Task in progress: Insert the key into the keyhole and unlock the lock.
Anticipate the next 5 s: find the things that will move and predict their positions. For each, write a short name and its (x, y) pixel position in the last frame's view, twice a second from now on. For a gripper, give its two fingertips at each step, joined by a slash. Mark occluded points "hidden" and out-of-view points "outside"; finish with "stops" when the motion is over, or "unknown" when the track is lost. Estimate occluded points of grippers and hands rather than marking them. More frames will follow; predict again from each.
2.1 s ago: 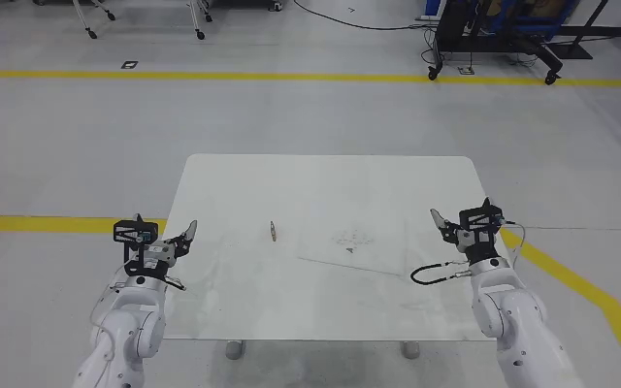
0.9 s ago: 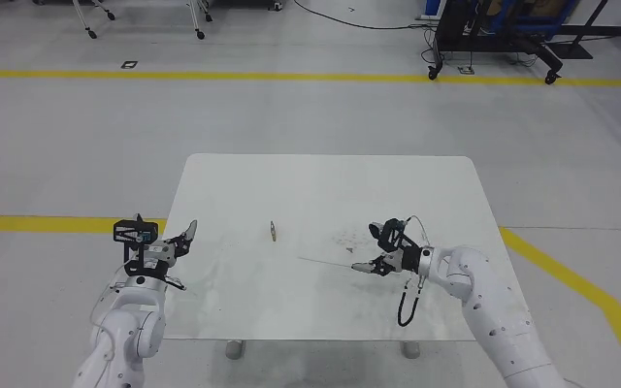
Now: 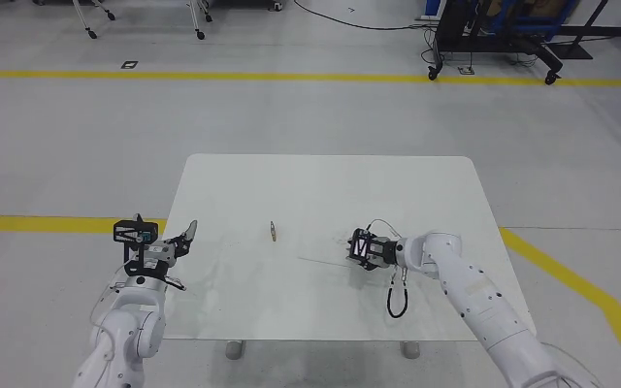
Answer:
small silver key: (349, 250) (349, 250) (351, 242) (358, 229) (358, 223) (355, 221) (355, 218) (351, 220) (345, 223) (339, 227) (337, 228)
robot's left gripper: (140, 216)/(202, 224) (140, 216)/(202, 223) (140, 216)/(202, 223) (140, 216)/(202, 224) (140, 216)/(202, 223) (140, 216)/(202, 224) (169, 212)/(207, 207) (298, 216)/(282, 191) (309, 226)/(300, 207) (327, 231)/(323, 221) (333, 229)/(334, 228)
robot's right gripper: (346, 260)/(350, 242) (348, 252)/(348, 251) (347, 249)/(347, 249) (359, 224)/(360, 224) (359, 224)/(359, 224) (359, 211)/(359, 211) (358, 214)/(358, 213) (358, 214)/(358, 213) (353, 218)/(354, 218) (344, 219)/(344, 219) (339, 223)/(339, 223)

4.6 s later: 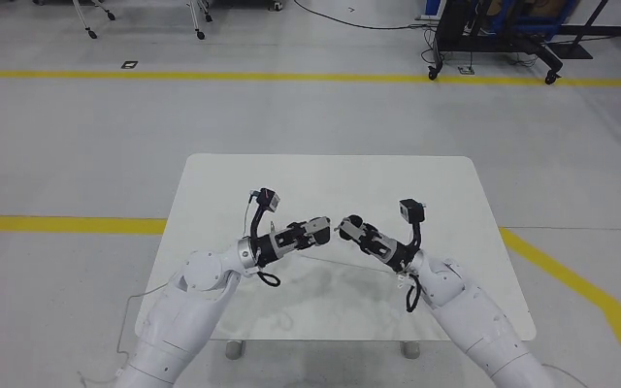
small silver key: (338, 228) (337, 228) (335, 229) (334, 227) (332, 223) (330, 229) (328, 236) (326, 244) (332, 250) stops
robot's left gripper: (328, 229)/(325, 220) (333, 229)/(334, 228) (334, 232)/(336, 232) (333, 230)/(333, 230) (329, 225)/(329, 225) (323, 228)/(324, 228) (319, 247)/(320, 247) (323, 247)/(323, 247) (329, 252)/(329, 252) stops
robot's right gripper: (342, 222)/(341, 222) (339, 223)/(339, 223) (336, 225)/(336, 225) (335, 225)/(335, 225) (338, 228)/(333, 223) (345, 237)/(339, 224) (359, 261)/(357, 233) (358, 261)/(356, 234) (342, 259)/(339, 241) (330, 255)/(329, 248) (330, 253)/(330, 253)

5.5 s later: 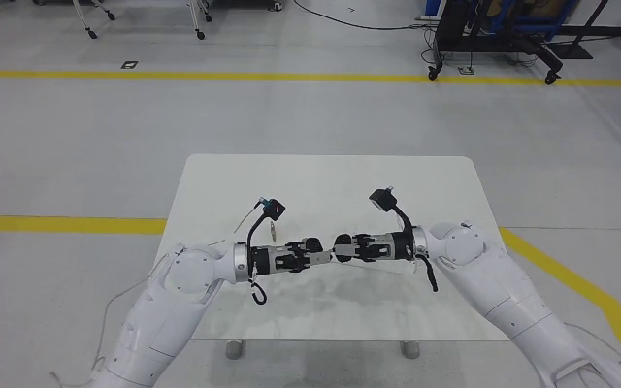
brass padlock: (273, 231) (273, 231) (273, 231) (273, 231) (273, 231) (273, 231) (275, 232) (278, 234) (281, 236) (294, 219) (295, 210)
robot's left gripper: (322, 250)/(331, 258) (271, 224)/(292, 238) (257, 221)/(285, 232) (246, 239)/(291, 244) (259, 230)/(291, 229) (270, 229)/(284, 228) (278, 230)/(279, 230) (274, 236)/(279, 236) (277, 232)/(277, 232) (293, 218)/(294, 218) (293, 209)/(293, 209)

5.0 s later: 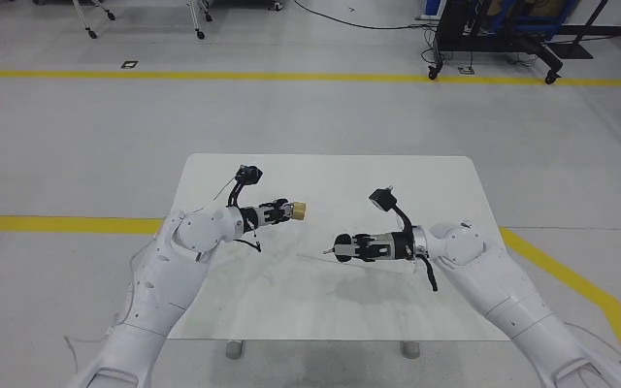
small silver key: (331, 251) (316, 212) (313, 200) (312, 201) (318, 195) (321, 200) (316, 200) stops
brass padlock: (295, 210) (311, 216) (314, 221) (303, 211) (301, 198) (304, 191) stops
robot's left gripper: (293, 209)/(293, 209) (312, 215)/(312, 215) (315, 220)/(315, 220) (309, 204)/(309, 204) (305, 190)/(305, 190) (309, 185)/(309, 185) stops
robot's right gripper: (332, 249)/(332, 249) (318, 211)/(318, 211) (313, 199)/(313, 199) (319, 194)/(319, 194) (321, 193)/(321, 193) (326, 198)/(326, 198) (318, 198)/(318, 199) (315, 198)/(315, 198) stops

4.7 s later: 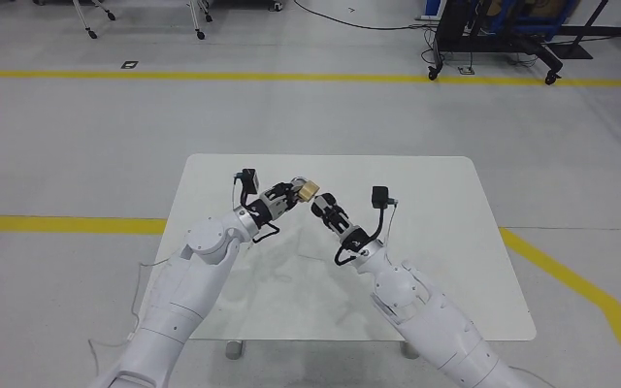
robot's right gripper: (316, 195)/(316, 196) (313, 195)/(314, 195) (314, 192)/(318, 198) (315, 200)/(315, 200) (315, 196)/(315, 197) (325, 185)/(320, 208) (327, 188)/(309, 215) (317, 193)/(307, 209) (311, 194)/(305, 204) (311, 195)/(311, 195) (316, 191)/(315, 193)

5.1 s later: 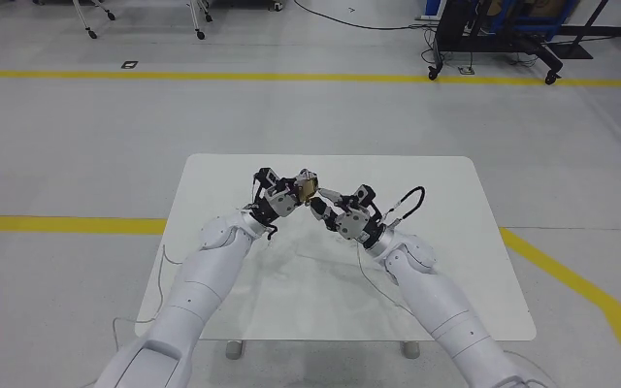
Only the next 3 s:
small silver key: (308, 200) (307, 210) (343, 233) (356, 235) stops
brass padlock: (308, 185) (311, 197) (338, 222) (347, 227) stops
robot's left gripper: (316, 174)/(316, 174) (316, 181)/(316, 181) (342, 215)/(342, 215) (345, 221)/(346, 221) (333, 224)/(348, 219) (318, 195)/(336, 180) (272, 162)/(297, 159)
robot's right gripper: (320, 186)/(310, 199) (388, 159)/(356, 193) (404, 153)/(374, 185) (404, 153)/(374, 185) (404, 153)/(374, 185) (404, 153)/(374, 185) (420, 139)/(388, 165)

